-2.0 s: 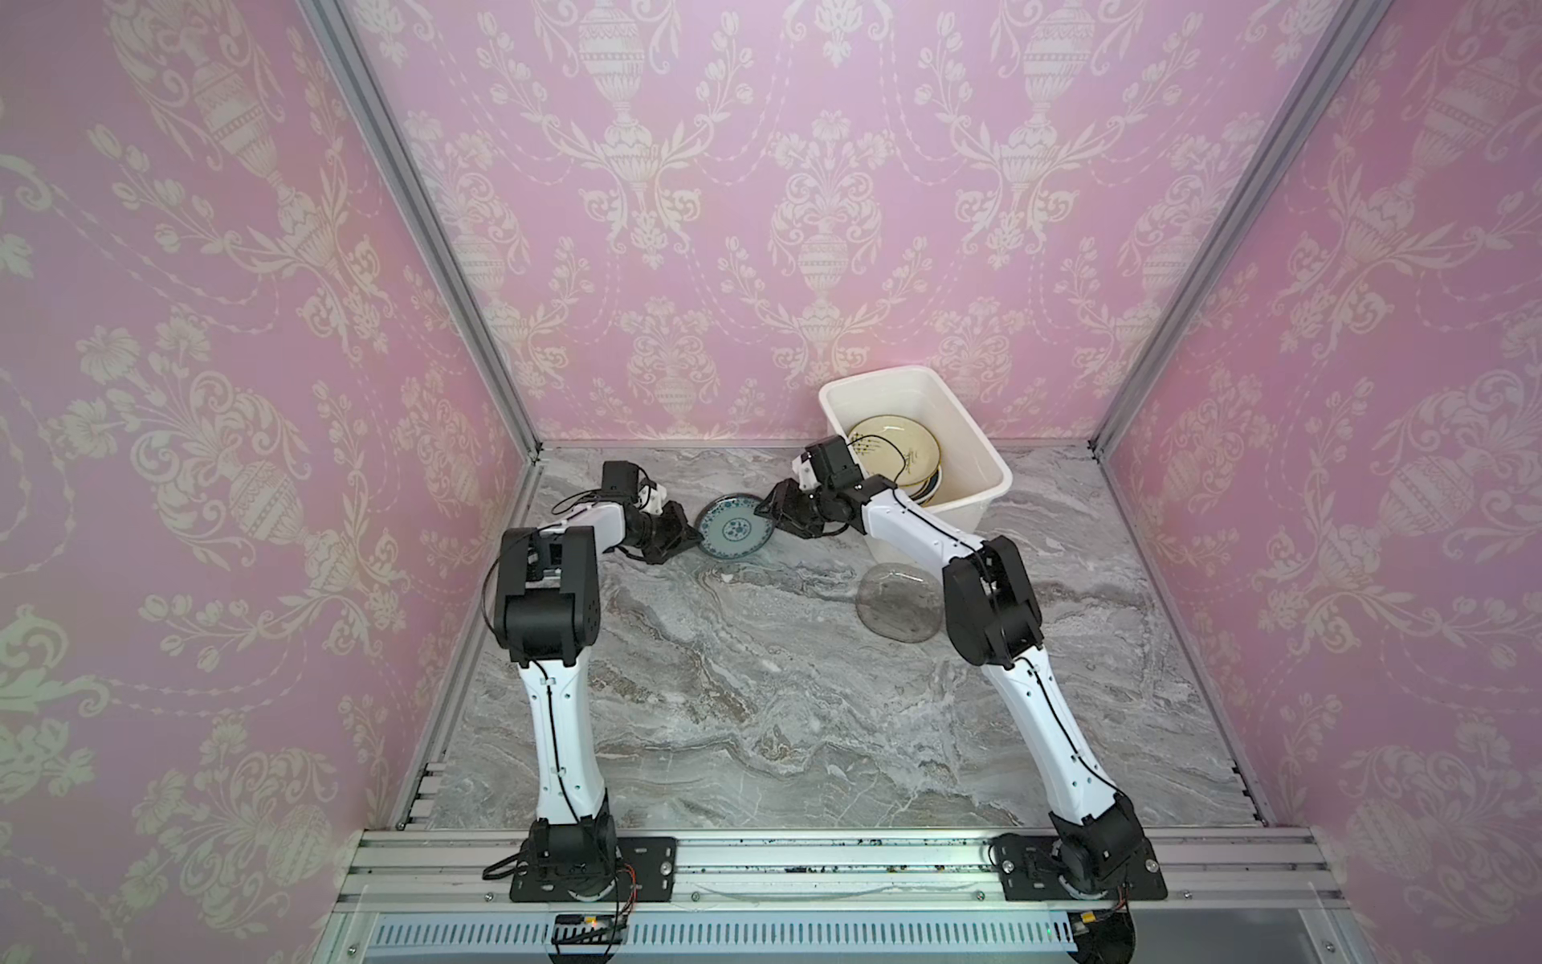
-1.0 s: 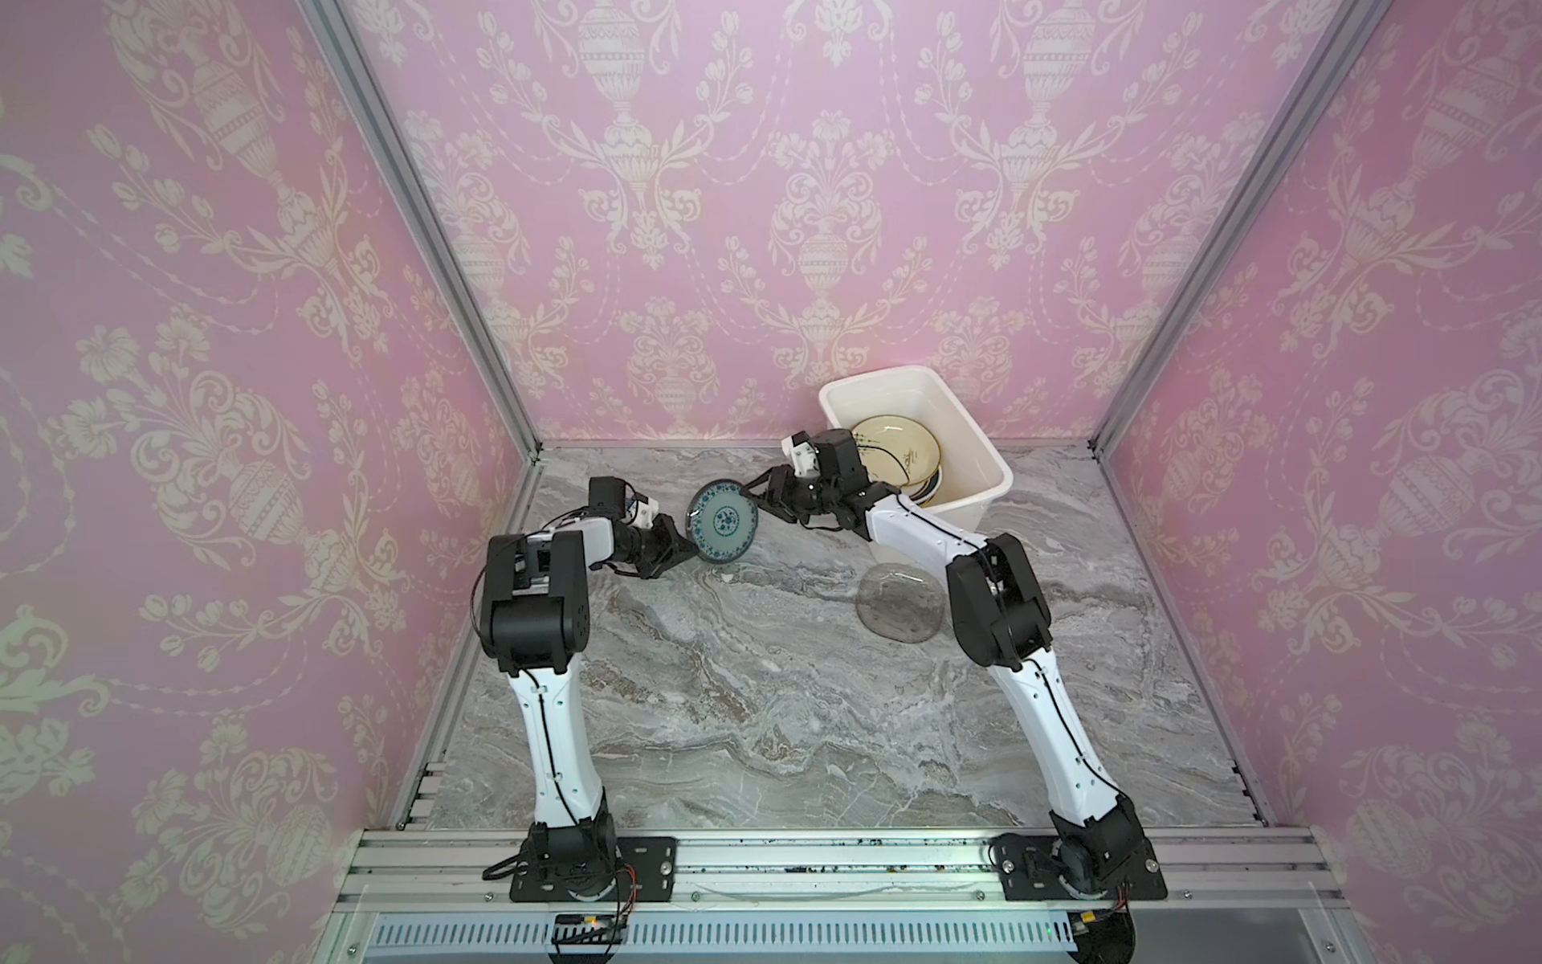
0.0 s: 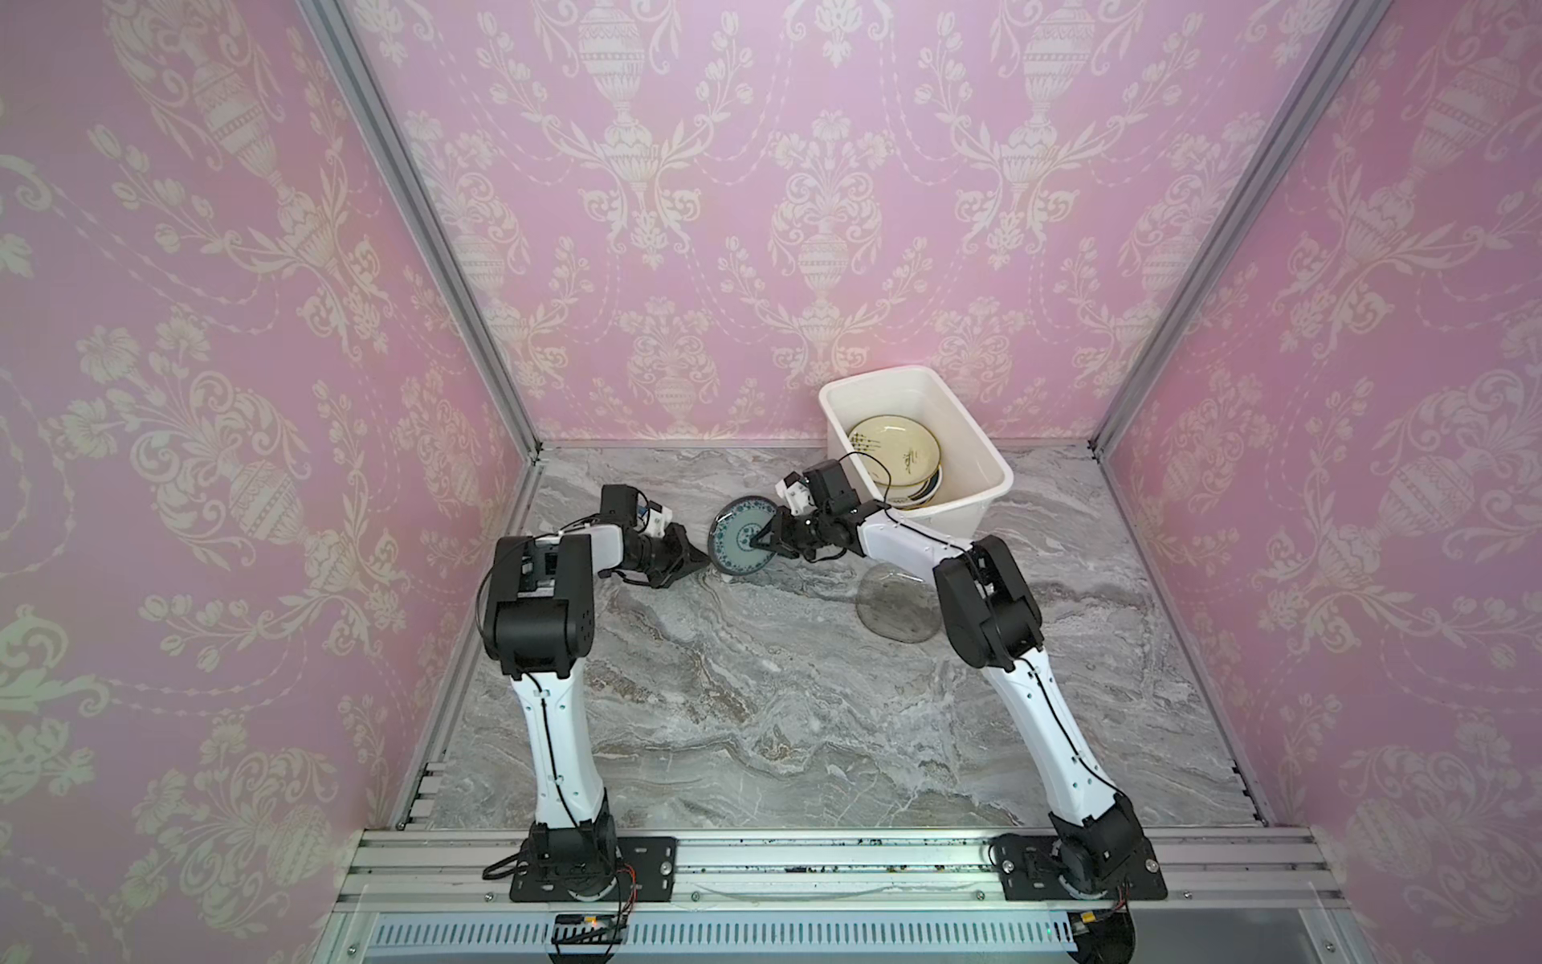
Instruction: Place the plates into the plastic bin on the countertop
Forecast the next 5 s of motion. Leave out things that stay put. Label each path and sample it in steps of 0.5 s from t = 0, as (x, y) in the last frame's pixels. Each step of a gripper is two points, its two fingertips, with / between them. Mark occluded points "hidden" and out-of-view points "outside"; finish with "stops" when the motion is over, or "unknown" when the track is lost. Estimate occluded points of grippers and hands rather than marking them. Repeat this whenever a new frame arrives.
blue patterned plate: (744, 535) (804, 461) (863, 386) (899, 398) (900, 420) (896, 434) (896, 441) (896, 448) (896, 470) stops
robot's left gripper: (708, 562)/(710, 560) (662, 506)/(685, 489) (653, 393)/(686, 380) (788, 399)/(831, 412) (797, 424)/(843, 443) (782, 423)/(830, 440) (750, 417)/(804, 428) stops
robot's right gripper: (753, 543)/(757, 545) (763, 511)/(767, 512) (845, 390)/(848, 393) (901, 406)/(903, 410) (898, 443)/(900, 447) (897, 441)/(899, 448) (894, 440)/(897, 449) (892, 435)/(899, 454) (891, 470)/(902, 498) (889, 457)/(909, 496) (910, 441)/(937, 479)

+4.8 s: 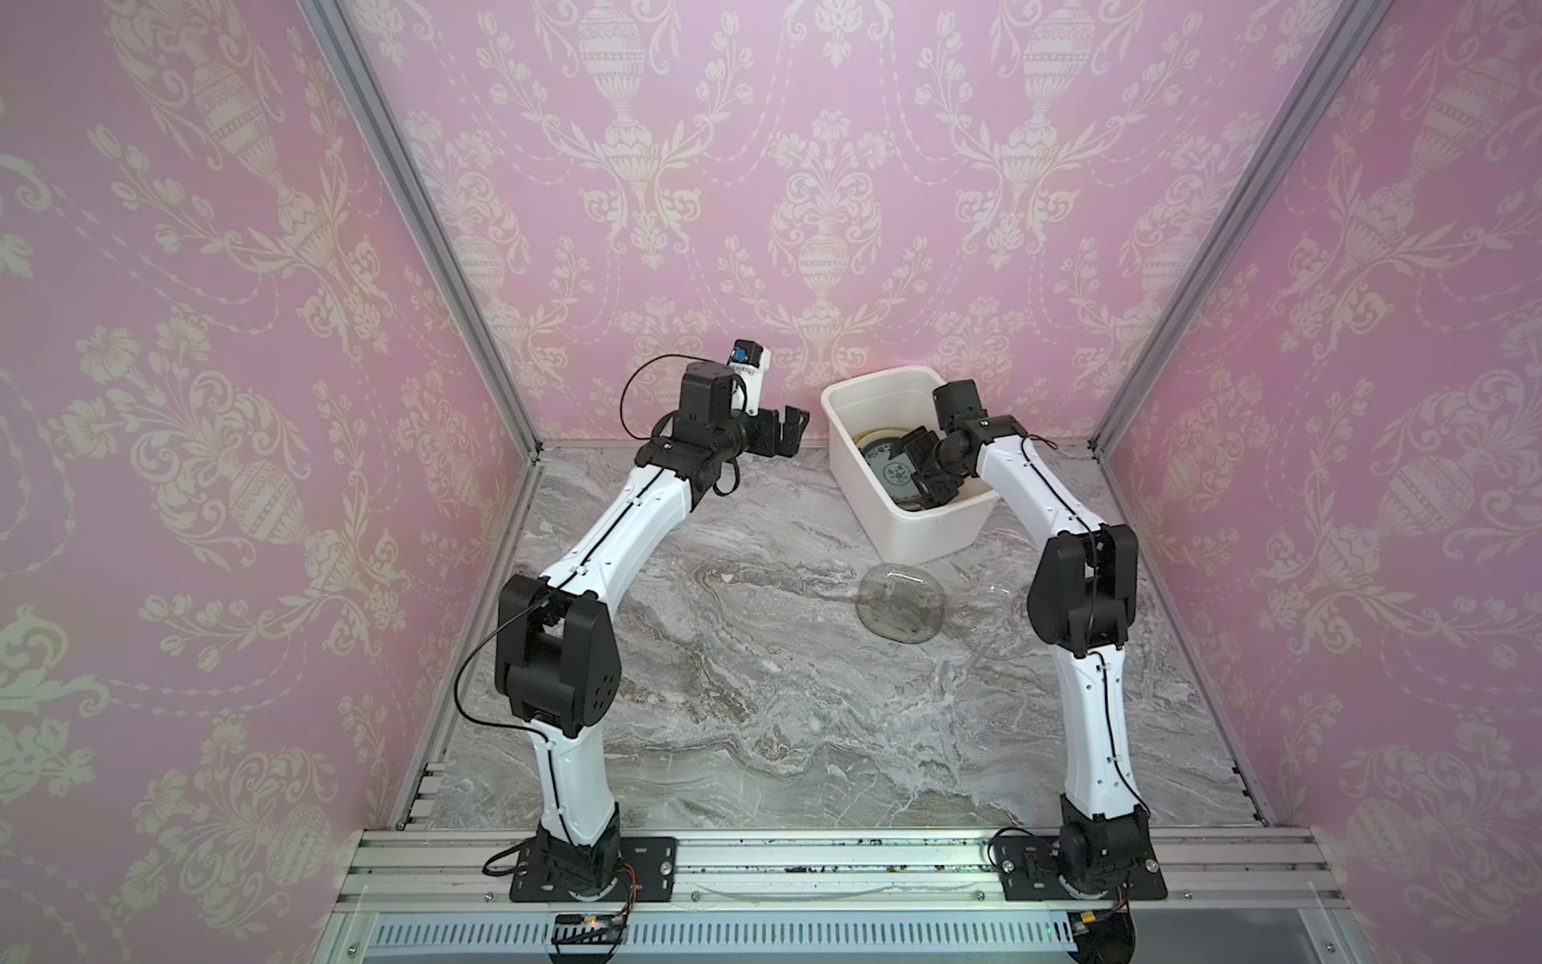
smoky glass plate: (901, 602) (901, 602) (901, 602) (901, 602) (901, 602) (901, 602) (895, 605) (885, 609) (837, 572) (848, 504) (856, 479)
robot's left gripper: (753, 406)/(806, 417) (755, 420)/(809, 431) (774, 469)/(826, 480) (813, 534)/(859, 550) (820, 595)/(857, 607) (834, 593)/(862, 599) (846, 593)/(857, 595) (844, 599)/(847, 600) (791, 566)/(793, 566) (802, 475)/(804, 475) (813, 468)/(815, 468)
robot's right gripper: (895, 457)/(919, 497) (933, 427)/(965, 459) (978, 513)/(1017, 536) (995, 587)/(1031, 613) (979, 588)/(1012, 612) (978, 592)/(1011, 616) (978, 593)/(1012, 617) (978, 593)/(1012, 617) (954, 542)/(982, 563) (901, 468)/(918, 481) (896, 474)/(903, 479)

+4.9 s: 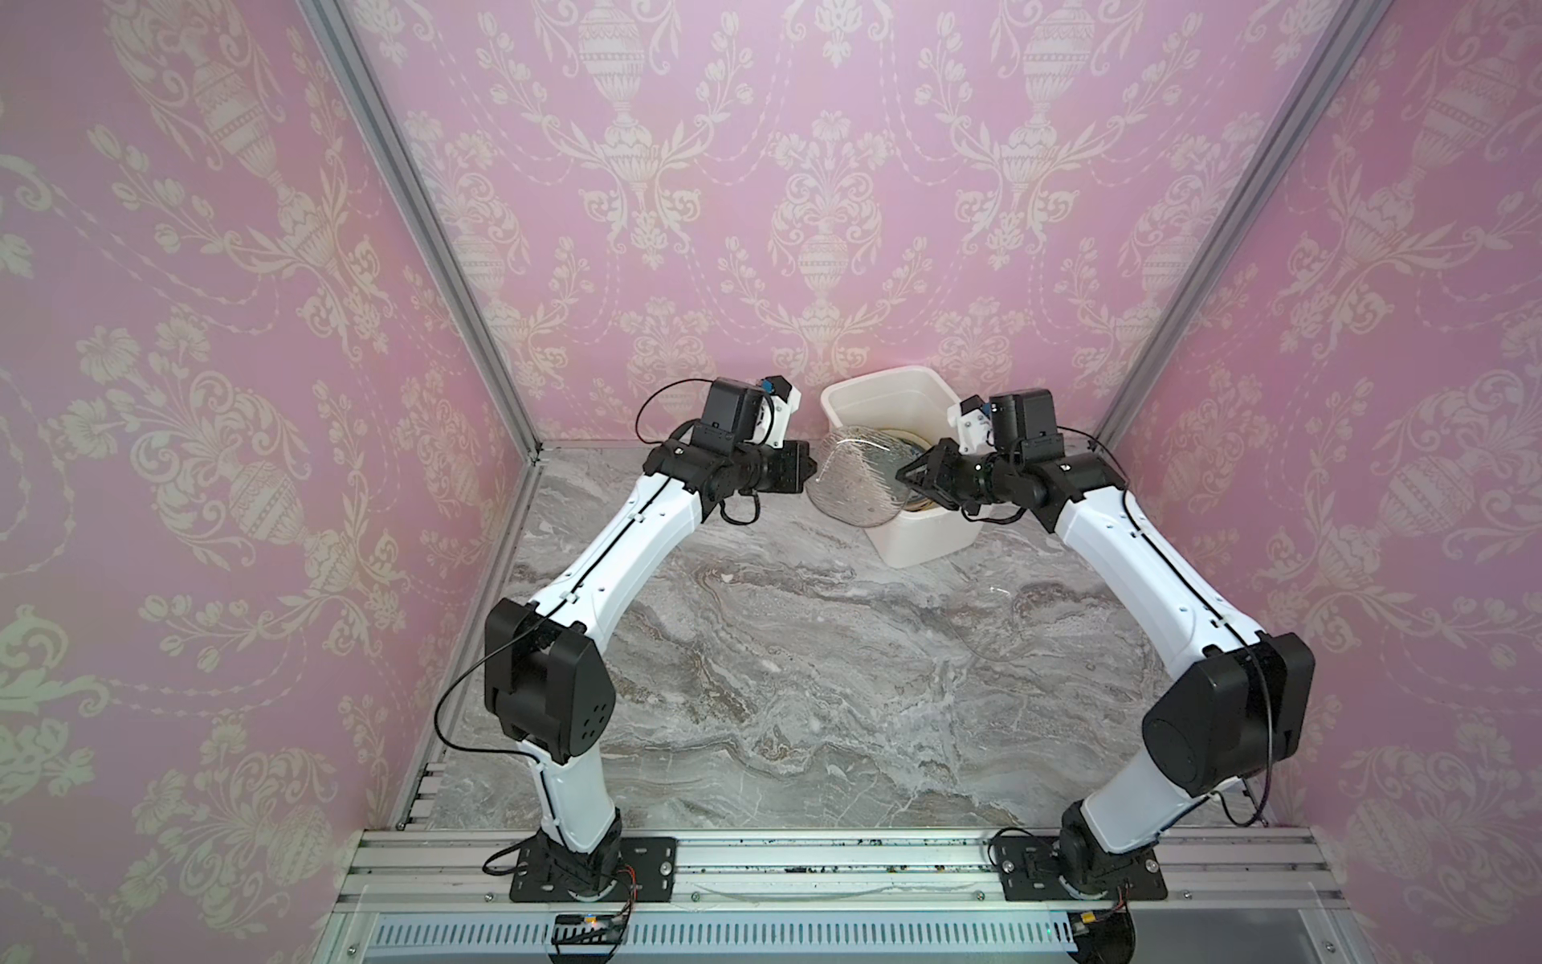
smoky glass plate: (855, 482) (860, 463) (886, 412) (896, 415) (899, 429) (900, 436) (902, 441) (903, 448) (900, 461) stops
robot's left gripper: (812, 468)/(815, 468) (810, 451)/(820, 450) (742, 415)/(795, 413) (742, 401)/(796, 400) (751, 385)/(804, 384) (753, 387)/(806, 385) (743, 386)/(795, 383) (708, 392)/(758, 382) (707, 392)/(757, 382) (711, 405)/(760, 395) (758, 446)/(809, 447)
robot's right gripper: (897, 474)/(906, 481) (899, 464)/(900, 464) (919, 427)/(919, 428) (927, 441)/(927, 442) (925, 452)/(926, 454) (930, 452)/(931, 454) (937, 457)/(938, 458) (936, 456)/(938, 458) (938, 456)/(943, 469) (925, 440)/(940, 467) (967, 433)/(991, 459)

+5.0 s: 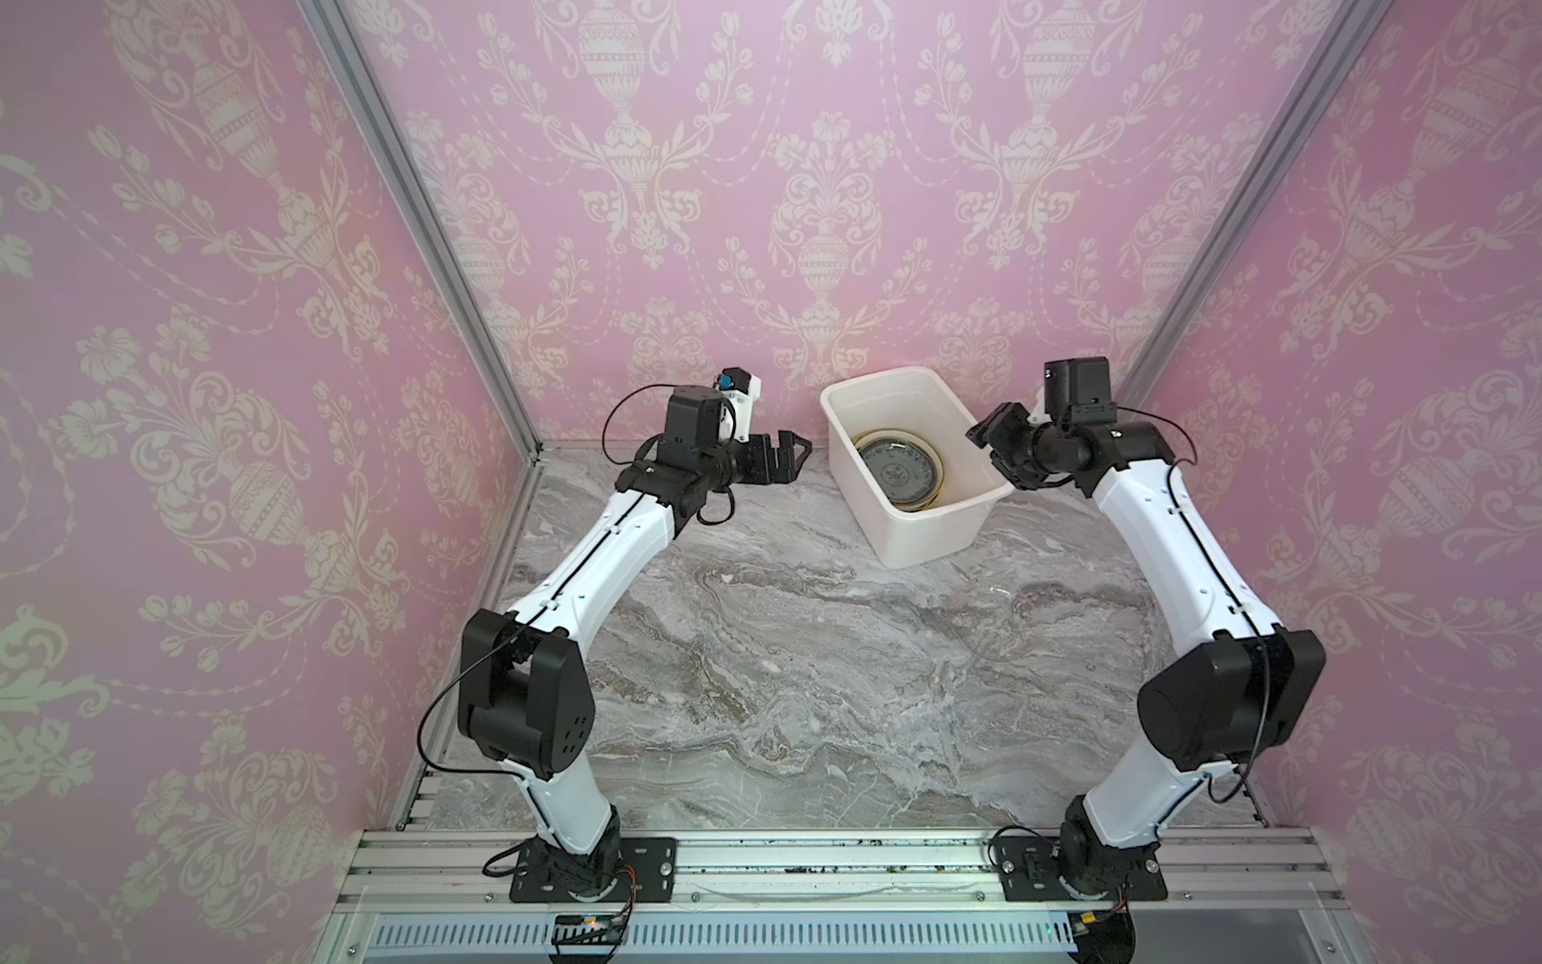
clear glass plate: (1048, 615) (1048, 615) (1048, 615) (1048, 615) (1046, 613) (1025, 596) (1008, 561) (1011, 487) (962, 415) (930, 419) (904, 421)
robot's left gripper: (758, 446)/(808, 447) (788, 527)/(838, 533) (795, 541)/(845, 553) (797, 536)/(848, 550) (798, 522)/(850, 538) (802, 514)/(855, 529) (793, 457)/(847, 463) (787, 434)/(842, 441) (781, 425)/(837, 436) (763, 412)/(818, 418) (762, 409)/(816, 413)
robot's right gripper: (967, 433)/(991, 458) (1006, 592)/(1036, 618) (1009, 661)/(1032, 686) (1004, 648)/(1017, 666) (994, 634)/(997, 639) (998, 638)/(999, 639) (1045, 597)/(1045, 598) (1044, 518)/(1045, 519) (983, 446)/(983, 447) (933, 436)/(933, 437) (922, 447)/(922, 448)

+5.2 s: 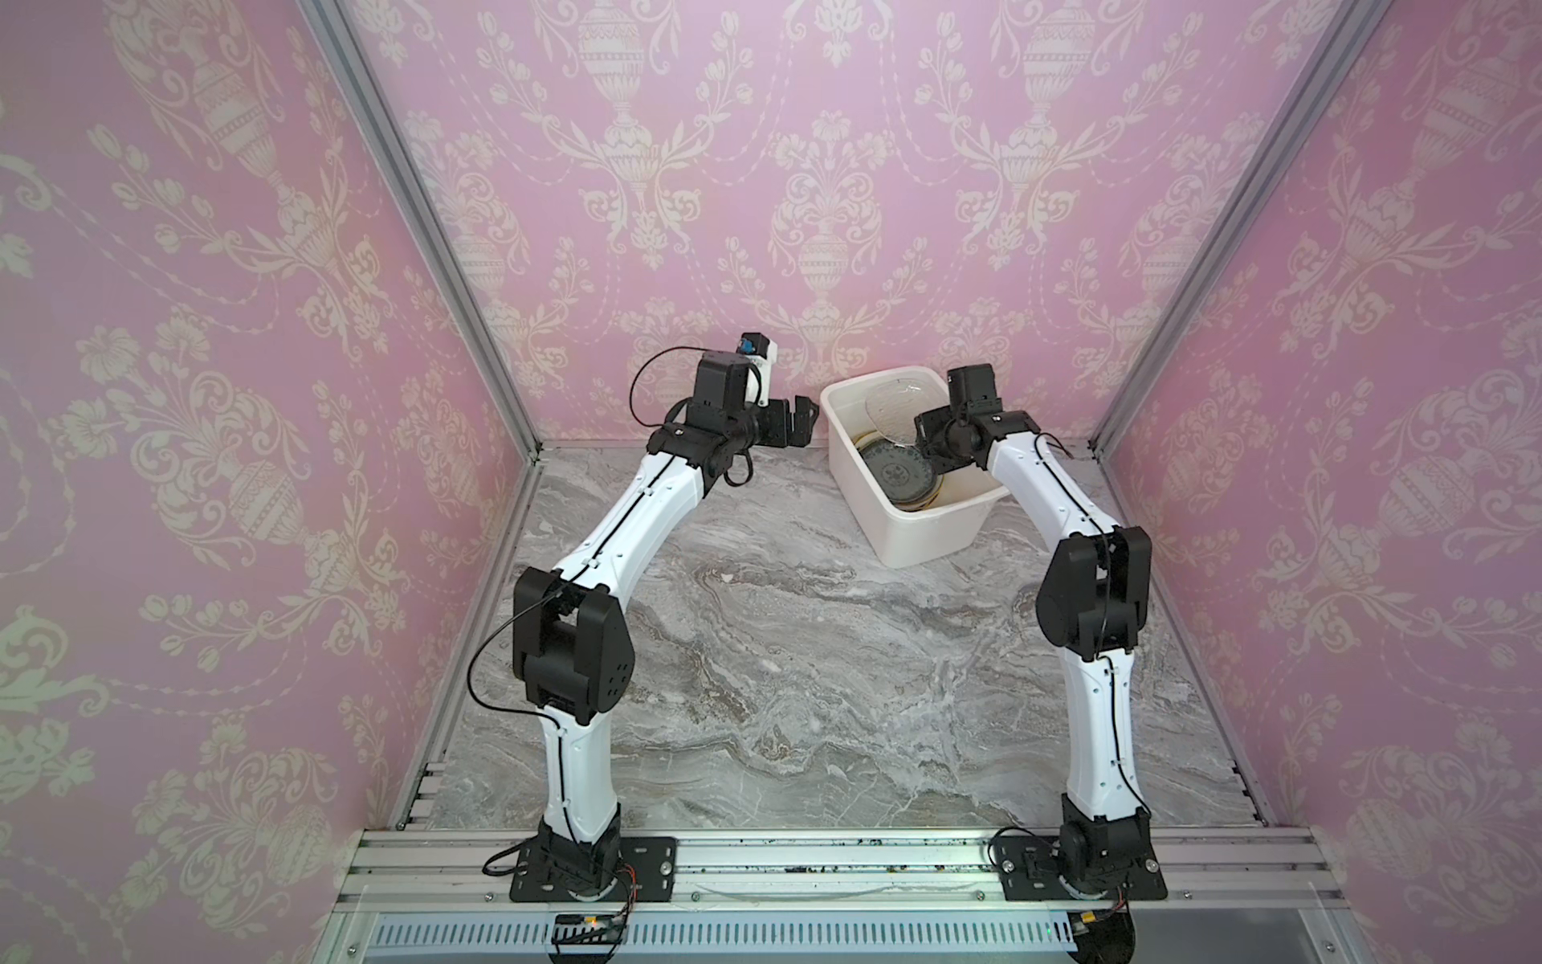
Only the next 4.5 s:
clear glass plate: (901, 419) (894, 446) (894, 455) stops
robot's left gripper: (762, 407)/(816, 410) (764, 410)/(817, 414) (754, 409)/(807, 412) (754, 409)/(807, 412) (725, 416)/(782, 417) (579, 493)/(643, 471) (516, 612)/(578, 580) (548, 608)/(607, 589) (567, 590)/(626, 577) (586, 594)/(644, 586)
robot's right gripper: (919, 442)/(919, 443) (902, 481)/(902, 482) (901, 476)/(903, 480) (905, 470)/(911, 488) (923, 432)/(935, 457) (970, 464)/(1004, 474) (1013, 575)/(1056, 580) (986, 573)/(1025, 573) (970, 578)/(1026, 575) (972, 575)/(1028, 573)

